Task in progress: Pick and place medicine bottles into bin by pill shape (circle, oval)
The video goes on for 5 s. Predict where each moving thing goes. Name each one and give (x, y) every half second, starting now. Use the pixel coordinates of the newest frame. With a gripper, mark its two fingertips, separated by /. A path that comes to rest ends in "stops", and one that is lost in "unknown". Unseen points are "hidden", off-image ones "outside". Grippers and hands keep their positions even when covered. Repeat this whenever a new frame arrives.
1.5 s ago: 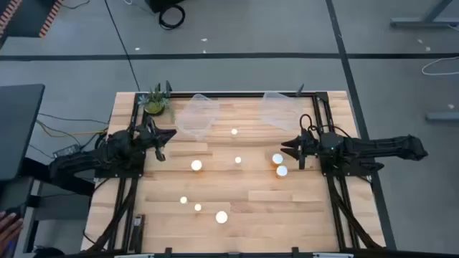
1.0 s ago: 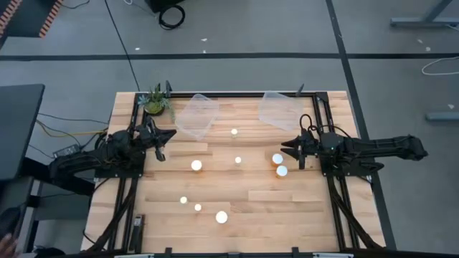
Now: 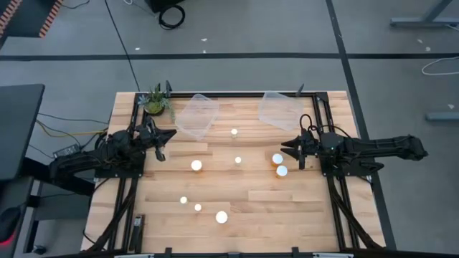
robot's right gripper: (280, 149)/(281, 144) (280, 149)/(281, 144) (280, 149)/(281, 144) (280, 149)/(281, 144) (280, 148)/(281, 144) (280, 149)/(281, 144) (282, 148)/(283, 143) (280, 147)/(281, 142) (274, 152)/(276, 146) (272, 155)/(274, 149) (275, 157)/(279, 149)

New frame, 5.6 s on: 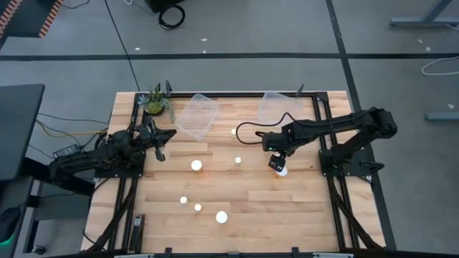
amber pill bottle with white cap: (277, 160) (277, 160) (277, 160) (277, 160) (277, 160) (277, 160) (277, 160) (277, 160) (277, 151) (277, 143) (277, 134)
robot's right gripper: (276, 161)/(283, 149) (274, 163)/(282, 151) (273, 163)/(280, 151) (272, 163)/(279, 150) (274, 163)/(280, 150) (274, 164)/(280, 152) (275, 167)/(282, 155) (276, 166)/(281, 156) (277, 163)/(282, 153) (277, 154)/(281, 145) (279, 143)/(282, 134)

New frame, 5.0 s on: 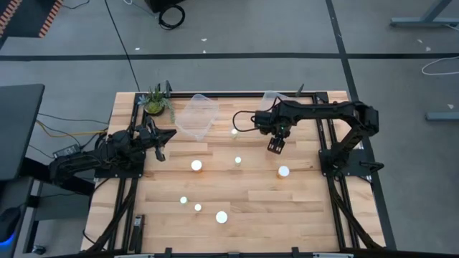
robot's right gripper: (279, 143)/(282, 134) (280, 133)/(283, 123) (282, 115)/(286, 106) (284, 107)/(288, 99) (285, 114)/(290, 106) (289, 117)/(294, 110) (290, 116)/(296, 109) (291, 116)/(298, 107) (292, 112)/(300, 103) (293, 111)/(300, 102) (281, 122)/(286, 112)

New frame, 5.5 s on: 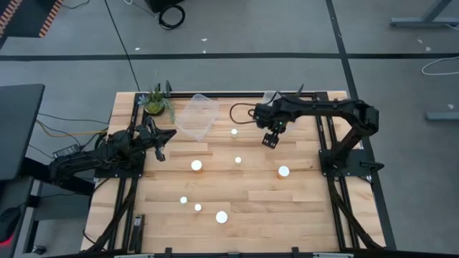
robot's right gripper: (271, 141)/(276, 130) (269, 159)/(274, 148) (272, 171)/(277, 159) (278, 175)/(283, 163) (281, 179)/(287, 168) (282, 178)/(286, 169) (280, 163)/(285, 154) (280, 142)/(284, 134) (282, 122)/(287, 114) (287, 119)/(292, 112) (288, 125)/(293, 118)

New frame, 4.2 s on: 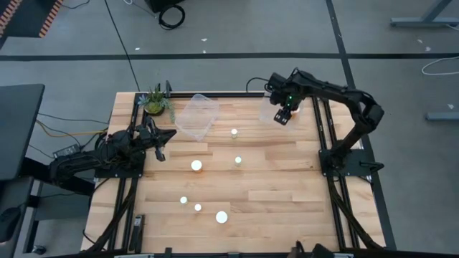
robot's right gripper: (285, 118)/(290, 110) (288, 123)/(293, 116) (288, 126)/(293, 119) (288, 126)/(293, 118) (288, 126)/(293, 118) (288, 126)/(293, 118) (288, 127)/(294, 118) (284, 122)/(290, 112) (264, 132)/(268, 121) (246, 143)/(249, 131) (240, 144)/(242, 132)

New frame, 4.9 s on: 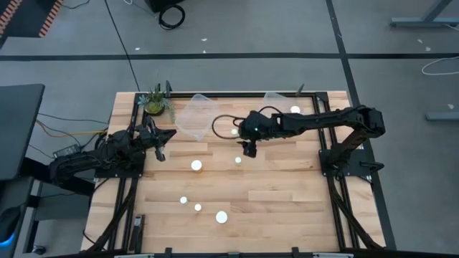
amber pill bottle with white cap: (196, 166) (196, 166) (196, 166) (196, 166) (196, 166) (196, 166) (196, 166) (197, 166) (199, 167) (201, 166) (209, 163)
robot's left gripper: (176, 130)/(176, 132) (176, 130)/(176, 132) (178, 132)/(178, 132) (188, 144)/(188, 146) (191, 156)/(191, 160) (188, 163)/(188, 172) (193, 162)/(194, 173) (197, 164)/(198, 173) (199, 166)/(201, 175) (202, 165)/(203, 173) (209, 164)/(210, 171)
robot's right gripper: (238, 142)/(240, 130) (250, 142)/(253, 130) (268, 140)/(271, 129) (269, 144)/(271, 132) stops

